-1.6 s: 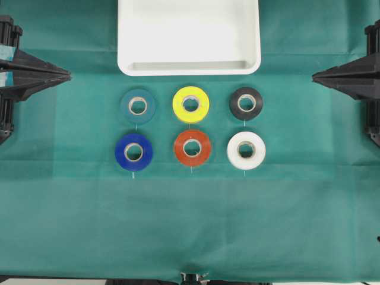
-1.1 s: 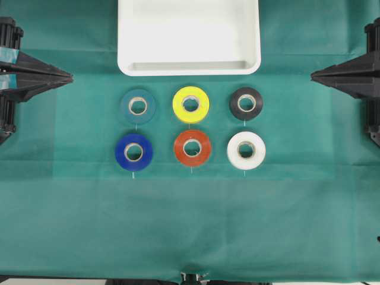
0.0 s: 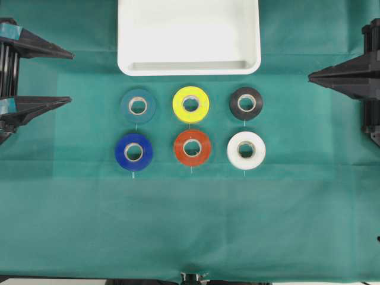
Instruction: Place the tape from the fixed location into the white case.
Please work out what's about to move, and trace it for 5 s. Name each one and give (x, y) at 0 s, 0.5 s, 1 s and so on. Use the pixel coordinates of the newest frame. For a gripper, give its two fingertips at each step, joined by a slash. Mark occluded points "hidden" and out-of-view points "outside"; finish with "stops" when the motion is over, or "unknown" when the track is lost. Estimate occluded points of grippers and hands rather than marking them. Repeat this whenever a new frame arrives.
robot's left gripper: (74, 52)/(70, 107) (74, 52)/(70, 107) (74, 72)/(65, 127) (74, 90)/(59, 145) (74, 90)/(59, 145) (104, 97)/(91, 152) (129, 101)/(115, 157) (130, 104)/(117, 158) (135, 114)/(125, 164) (125, 119)/(116, 168) (128, 120)/(119, 170)

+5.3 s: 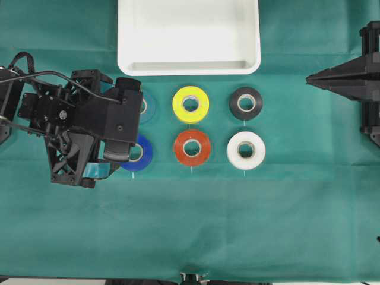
robot's left gripper: (129, 121)/(119, 171) (130, 121)/(120, 171) (137, 139)/(127, 184) (138, 146)/(129, 187) (138, 148)/(129, 188) (135, 145)/(127, 183) (137, 146)/(129, 184) (134, 159)/(132, 168) stops

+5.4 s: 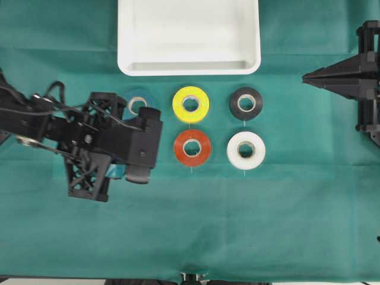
blue tape roll: hidden (125, 141) hidden hidden (118, 69) (112, 36) (122, 12) (144, 4) (169, 0) (187, 0) (189, 3)
robot's left gripper: (132, 154)/(129, 166) (122, 149)/(119, 162) (122, 149)/(119, 162) (122, 149)/(119, 161) (125, 106)/(123, 119) (118, 37)/(120, 49) (113, 18)/(116, 30) (138, 15)/(140, 27) outside/(183, 8) outside/(199, 4) outside/(199, 5)

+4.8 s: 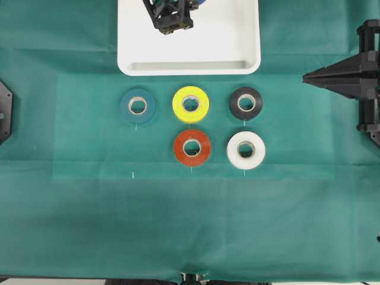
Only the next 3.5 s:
blue tape roll: (189, 0) (189, 7) (188, 13) (187, 19) (183, 22) stops
robot's left gripper: outside/(199, 4) outside/(199, 5) (196, 10)/(197, 22) (192, 28)/(193, 37) (189, 31)/(191, 40) (188, 31)/(190, 41) (187, 19)/(192, 52) (182, 8)/(187, 44)

